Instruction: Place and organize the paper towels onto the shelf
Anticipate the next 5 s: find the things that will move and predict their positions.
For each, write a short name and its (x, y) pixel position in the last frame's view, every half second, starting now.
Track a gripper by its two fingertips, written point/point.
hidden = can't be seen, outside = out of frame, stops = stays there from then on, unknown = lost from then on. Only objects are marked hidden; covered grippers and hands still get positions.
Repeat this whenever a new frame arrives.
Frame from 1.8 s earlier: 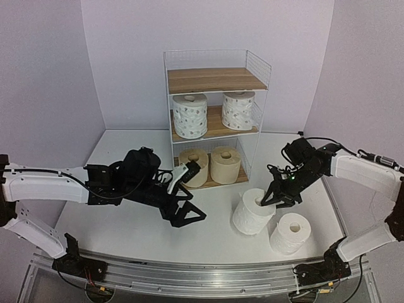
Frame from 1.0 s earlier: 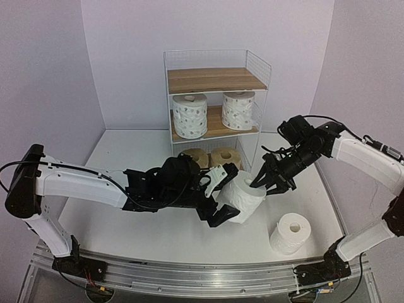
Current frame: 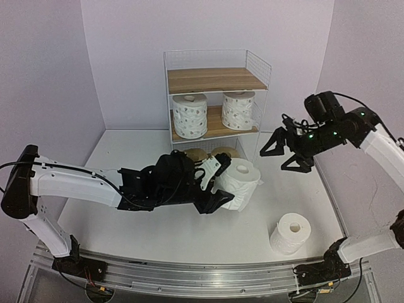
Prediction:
plain white paper towel roll: (238, 184) (242, 78) (230, 41) (208, 52) (196, 60) (189, 61) (190, 61) (192, 64) hidden (192, 64) (192, 64)
robot's left gripper: (220, 182)/(231, 196) (228, 95)/(246, 106) (210, 49)/(234, 54) (193, 64)/(214, 69) (183, 67)/(203, 69) (175, 67)/(195, 67) (177, 67)/(197, 67) (172, 62)/(207, 61) (180, 46)/(220, 48) (197, 100)/(229, 114) (201, 185)/(221, 199)
robot's right gripper: (261, 153)/(282, 167) (288, 148)/(312, 159) (284, 153)/(309, 163) (280, 160)/(305, 169) (280, 161)/(305, 170) (281, 161)/(306, 171) (281, 161)/(306, 171) (281, 161)/(306, 171) (281, 162)/(305, 171) (287, 193)/(311, 200) (295, 228)/(314, 233)

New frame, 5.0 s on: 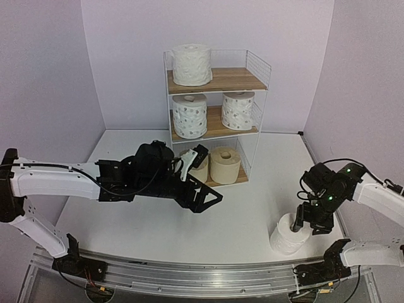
plain white paper towel roll: (290, 234) (277, 225) (249, 213) (250, 212) (246, 202) (240, 188) (241, 188) (244, 183) (250, 148) (251, 78) (234, 64)
robot's left gripper: (202, 186)/(221, 199) (213, 200)/(223, 221) (232, 202)/(235, 226) (236, 208)/(238, 219) (229, 205)/(233, 212) (224, 189)/(227, 197) (226, 189)/(228, 197) (227, 188)/(231, 199) (191, 146)/(211, 158) (160, 149)/(183, 156) (159, 153)/(182, 158)
robot's right gripper: (294, 228)/(312, 233) (285, 219)/(294, 222) (259, 206)/(266, 208) (260, 205)/(267, 207) (255, 178)/(270, 180) (268, 191)/(270, 179) (259, 184)/(256, 169) (256, 175)/(254, 168) (260, 138)/(267, 134) (260, 62)/(270, 62) (232, 54)/(245, 53)

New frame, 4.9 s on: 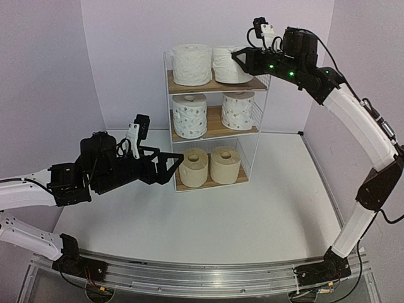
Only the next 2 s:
robot's left gripper: (159, 151)/(182, 157) (158, 155)/(182, 160) (158, 157)/(181, 162) (149, 165)/(174, 166) (106, 176)/(126, 163)
robot's right gripper: (235, 55)/(248, 54) (235, 57)/(248, 56) (237, 62)/(262, 60) (261, 77)/(285, 79) (294, 160)/(314, 172)

